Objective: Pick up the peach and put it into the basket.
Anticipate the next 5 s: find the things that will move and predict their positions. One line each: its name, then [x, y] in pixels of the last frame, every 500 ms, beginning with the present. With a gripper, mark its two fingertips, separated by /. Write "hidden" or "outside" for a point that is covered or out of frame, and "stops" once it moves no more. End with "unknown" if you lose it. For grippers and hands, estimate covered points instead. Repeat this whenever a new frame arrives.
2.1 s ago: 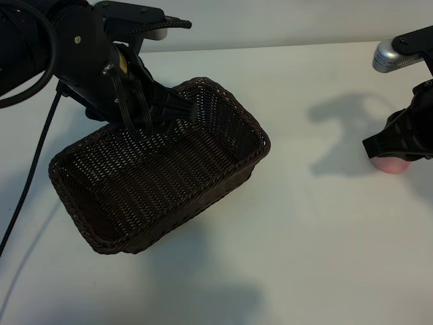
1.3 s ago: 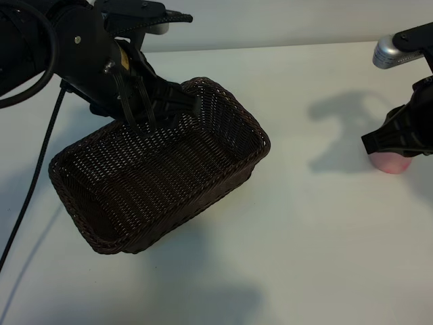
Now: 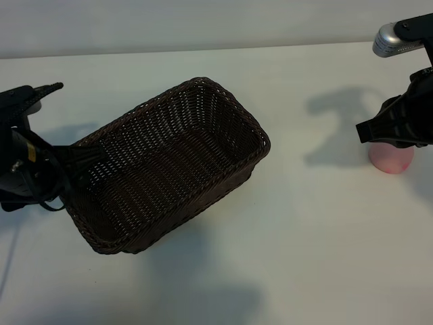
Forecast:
dark brown wicker basket: [160, 167] [160, 167] [163, 165] [179, 172] [185, 177] [185, 174] [188, 170] [190, 164] [186, 138] [192, 118] [230, 119]
robot's left gripper: [43, 192]/[82, 179] [56, 205]/[92, 191] [83, 213]/[116, 199] [100, 209]/[123, 196] [99, 193]/[120, 180] [91, 175]/[109, 162] [98, 166]/[113, 153] [99, 161]/[115, 148] [102, 123]/[116, 109] [101, 107]/[117, 94] [150, 104]/[164, 93]

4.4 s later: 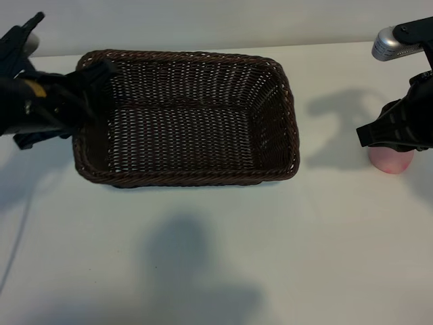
dark brown wicker basket: [187, 118] [229, 118] [220, 124] [216, 130] [215, 134] [218, 135] [221, 135] [224, 136] [221, 138] stops
robot's left gripper: [96, 109]/[112, 96] [147, 101]/[162, 90] [142, 114]/[155, 102] [134, 122]/[147, 110] [137, 132]/[150, 120] [139, 134]/[151, 122] [133, 130]/[158, 106] [119, 97]/[149, 83] [43, 50]/[82, 49] outside outside

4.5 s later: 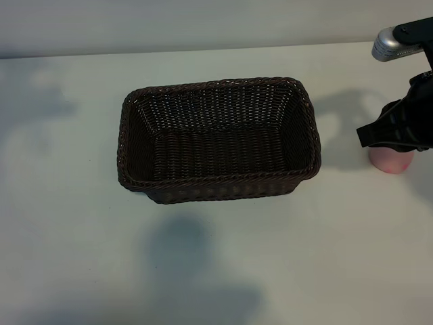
pink peach: [391, 153] [391, 153] [391, 153] [391, 153] [391, 153] [391, 153] [391, 153] [390, 153] [388, 154] [398, 142] [412, 106]
robot's right gripper: [368, 139]/[382, 135] [368, 139]/[381, 135] [368, 139]/[381, 135] [368, 139]/[382, 135] [368, 139]/[382, 135] [372, 120]/[386, 115] [369, 137]/[402, 129] [386, 145]/[418, 143] [383, 155]/[410, 153] [398, 146]/[400, 146] [422, 90]/[425, 89]

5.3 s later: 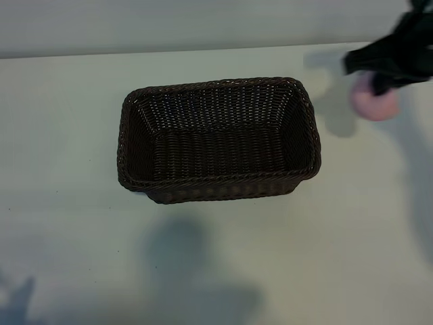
pink peach: [375, 97] [274, 120] [254, 127] [246, 139] [251, 148] [256, 146] stops
robot's right gripper: [375, 88]/[378, 88] [272, 108]/[275, 107] [244, 127]/[246, 126] [233, 130]/[251, 122] [223, 101]/[249, 90] [334, 64]/[363, 56] [432, 56]/outside outside outside outside outside

